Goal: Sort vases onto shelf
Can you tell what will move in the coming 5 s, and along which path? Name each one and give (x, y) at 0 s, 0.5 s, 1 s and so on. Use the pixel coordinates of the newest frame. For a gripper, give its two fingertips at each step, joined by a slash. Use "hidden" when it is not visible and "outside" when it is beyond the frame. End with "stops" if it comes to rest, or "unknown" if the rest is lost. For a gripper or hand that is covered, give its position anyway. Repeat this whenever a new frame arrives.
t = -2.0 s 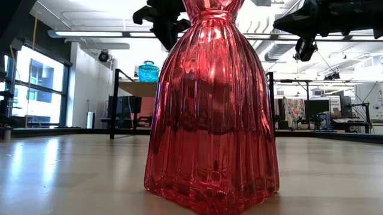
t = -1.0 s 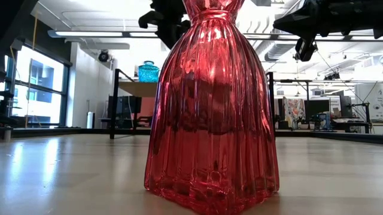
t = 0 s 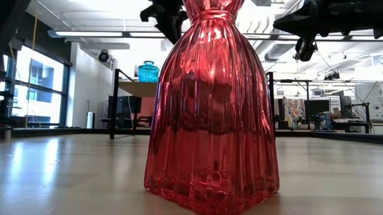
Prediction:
robot's left gripper: (179, 46)/(178, 47) (149, 31)/(148, 31) (114, 31)/(113, 29) (64, 18)/(64, 13) outside outside outside outside outside outside outside

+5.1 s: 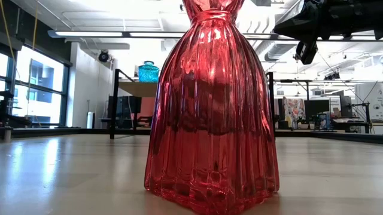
blue textured glass vase: hidden (6, 51) (48, 49) (90, 46) (132, 44) (136, 53) (138, 60) (137, 64) stops
robot's left gripper: outside outside (94, 13)/(94, 12) (109, 24)/(109, 24) (124, 29)/(124, 28) (133, 36)/(133, 36) (135, 45)/(135, 44) (134, 47)/(134, 47) (136, 52)/(135, 52) (138, 52)/(137, 52) (140, 53)/(139, 53)

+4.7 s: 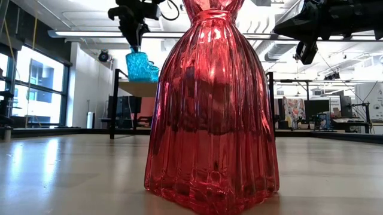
robot's left gripper: (138, 52)/(137, 52) (142, 54)/(141, 54) (144, 55)/(143, 55) (146, 55)/(145, 55) (147, 56)/(145, 56) (148, 55)/(145, 55) (149, 51)/(147, 51) (150, 51)/(148, 51) (148, 53)/(146, 53) (148, 52)/(147, 52) (150, 42)/(149, 41)

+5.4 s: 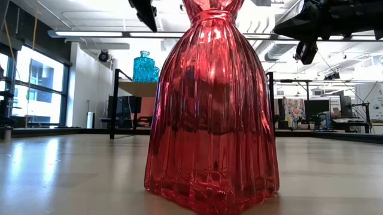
robot's left gripper: (155, 32)/(154, 29) (161, 25)/(161, 20) (162, 41)/(162, 36) (170, 58)/(170, 54) (173, 64)/(173, 61) (173, 65)/(173, 62) (177, 69)/(177, 67) (178, 74)/(178, 72) (177, 75)/(177, 73) (186, 57)/(187, 54) (169, 34)/(170, 32)
robot's right gripper: (275, 29)/(275, 29) (275, 29)/(275, 29) (273, 23)/(273, 23) (273, 19)/(273, 19) stops

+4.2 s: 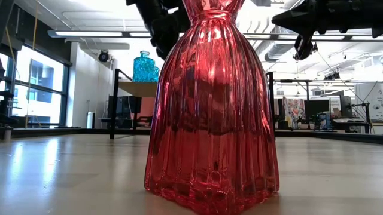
robot's left gripper: (179, 71)/(179, 69) (184, 46)/(184, 43) (159, 26)/(160, 23) (144, 2)/outside outside outside (131, 3)/outside stops
robot's right gripper: (273, 19)/(273, 19) (273, 20)/(273, 20) (273, 18)/(273, 19) (273, 9)/(273, 9) outside outside (342, 8)/(342, 8) outside (368, 0)/(368, 0) outside outside

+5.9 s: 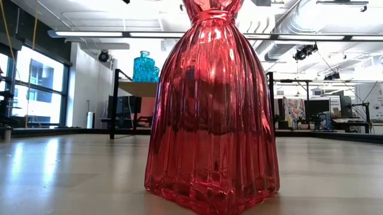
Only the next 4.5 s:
purple glass vase: hidden hidden hidden hidden (381, 82) (309, 32) (248, 25) (232, 25) hidden hidden
robot's right gripper: outside outside outside outside outside outside outside outside (235, 6)/(235, 6) (230, 26)/(230, 26)

